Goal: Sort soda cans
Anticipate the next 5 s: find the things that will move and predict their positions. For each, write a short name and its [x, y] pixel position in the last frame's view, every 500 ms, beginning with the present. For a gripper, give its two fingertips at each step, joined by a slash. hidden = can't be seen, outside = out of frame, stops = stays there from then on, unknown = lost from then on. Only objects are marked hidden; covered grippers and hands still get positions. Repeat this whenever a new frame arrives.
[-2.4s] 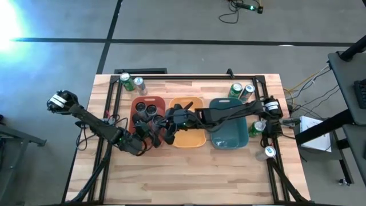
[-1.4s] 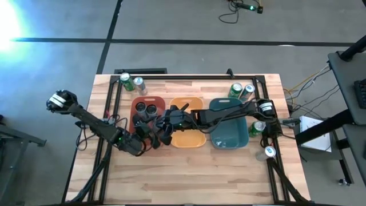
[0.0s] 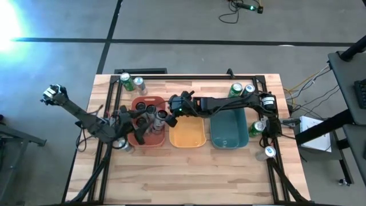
silver can with black top: [160, 121] [159, 121] [159, 121] [157, 124] stops
left gripper: [146, 111]/[153, 121] [148, 116]/[154, 126] [150, 120]/[156, 131] [150, 122]/[156, 131] [149, 121]/[155, 131] [144, 113]/[149, 124] [136, 102]/[140, 114] [130, 90]/[137, 99] [129, 88]/[138, 98] [128, 87]/[139, 96] [128, 85]/[139, 94]
right gripper: [158, 125]/[158, 114] [158, 125]/[158, 114] [158, 125]/[158, 113] [158, 125]/[158, 112] [164, 125]/[163, 110] [195, 123]/[192, 109] [211, 115]/[210, 105] [227, 86]/[224, 75] [241, 89]/[232, 79] [249, 92]/[238, 84] [251, 96]/[240, 88]

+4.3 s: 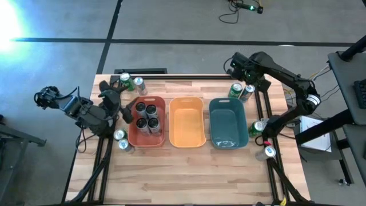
silver and blue can: [246, 94] [246, 94] [246, 94] [248, 92] [254, 86] [248, 69] [224, 100] [222, 107] [220, 112] stops
left gripper: [128, 87]/[139, 97] [128, 86]/[139, 95] [128, 85]/[139, 94] [127, 84]/[138, 93] [127, 82]/[135, 91] [124, 79]/[133, 89] [124, 77]/[132, 88] [127, 78]/[136, 87] [134, 82]/[143, 89] [138, 84]/[147, 92] [136, 82]/[145, 90]
right gripper: [249, 91]/[237, 82] [250, 95]/[239, 86] [251, 97]/[240, 89] [253, 94]/[243, 88] [259, 89]/[249, 82] [253, 72]/[244, 65] [228, 104]/[220, 95] [225, 111]/[218, 102] [224, 116]/[216, 107] [225, 117]/[216, 106] [225, 115]/[217, 104]

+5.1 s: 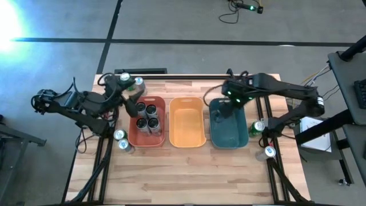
silver and blue can: [265, 153] [265, 153] hidden [265, 153] [265, 153] [263, 157] [260, 162] [251, 157] [224, 124] [224, 117] [227, 117]
left gripper: [136, 81]/[144, 90] [152, 89]/[159, 99] [184, 95]/[193, 106] [201, 98]/[208, 111] [200, 97]/[208, 110] [193, 93]/[201, 107] [185, 89]/[193, 102] [177, 85]/[185, 99] [164, 88]/[171, 102] [143, 99]/[145, 113] [143, 111]/[148, 125]
right gripper: [225, 114]/[217, 103] [233, 140]/[231, 127] [261, 157]/[253, 146] [272, 160]/[259, 149] [271, 160]/[260, 150] [269, 162]/[258, 153] [266, 166]/[257, 157] [256, 161]/[249, 152] [226, 129]/[221, 119] [228, 122]/[221, 113] [231, 122]/[224, 112]

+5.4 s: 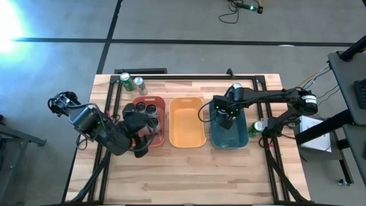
silver and blue can: hidden hidden hidden hidden hidden hidden hidden hidden [137, 154] [176, 133] [211, 135]
left gripper: [144, 122]/[147, 135] [136, 128]/[138, 142] [131, 135]/[129, 148] [132, 142]/[124, 152] [133, 142]/[125, 152] [133, 142]/[126, 152] [134, 143]/[127, 152] [133, 143]/[127, 152] [140, 151]/[134, 159] [179, 128]/[177, 139] [213, 130]/[209, 141]
right gripper: [233, 121]/[225, 112] [231, 118]/[222, 107] [229, 117]/[221, 105] [228, 118]/[222, 105] [228, 118]/[222, 105] [228, 118]/[222, 105] [228, 118]/[222, 105] [228, 118]/[222, 105] [216, 128]/[215, 111] [208, 142]/[208, 123] [207, 138]/[208, 117]

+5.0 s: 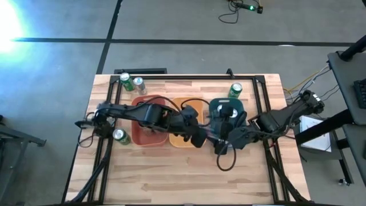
silver and blue can: [211, 135] [213, 130] [214, 130] [216, 127] [218, 125] [224, 127] [222, 133] [225, 130] [224, 132] [220, 131] [219, 126]
left gripper: [213, 130]/[209, 141] [214, 126]/[211, 136] [215, 125]/[212, 136] [200, 126]/[197, 139] [186, 126]/[182, 142] [169, 140]/[163, 152] [162, 137]/[157, 149] [152, 137]/[147, 149] [148, 136]/[143, 148] [149, 136]/[143, 148] [165, 131]/[163, 143]
right gripper: [207, 138]/[208, 117] [205, 136]/[205, 118] [206, 133]/[208, 122] [210, 133]/[211, 122] [214, 133]/[214, 121] [220, 133]/[222, 122] [218, 138]/[221, 128] [221, 136]/[224, 125] [219, 137]/[222, 126] [215, 136]/[219, 126] [213, 131]/[218, 121]

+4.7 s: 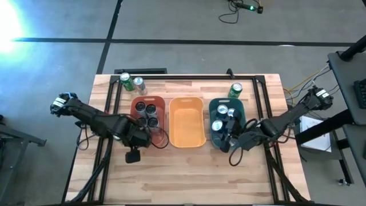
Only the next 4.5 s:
silver and blue can: [218, 129] [219, 124] [221, 119] [224, 117] [222, 118] [219, 121] [217, 121] [216, 121] [215, 120] [216, 117]
left gripper: [149, 136]/[144, 148] [176, 127]/[176, 140] [201, 120]/[206, 133] [221, 117]/[224, 135] [222, 116]/[227, 134] [222, 119]/[226, 135] [221, 120]/[224, 135] [221, 122]/[222, 134] [221, 121]/[223, 133] [222, 118]/[224, 129]
right gripper: [213, 134]/[218, 125] [214, 129]/[217, 119] [214, 124]/[217, 113] [216, 122]/[220, 112] [216, 123]/[218, 113] [212, 126]/[215, 115] [212, 128]/[215, 114] [214, 133]/[217, 114] [224, 139]/[223, 121] [216, 137]/[218, 118]

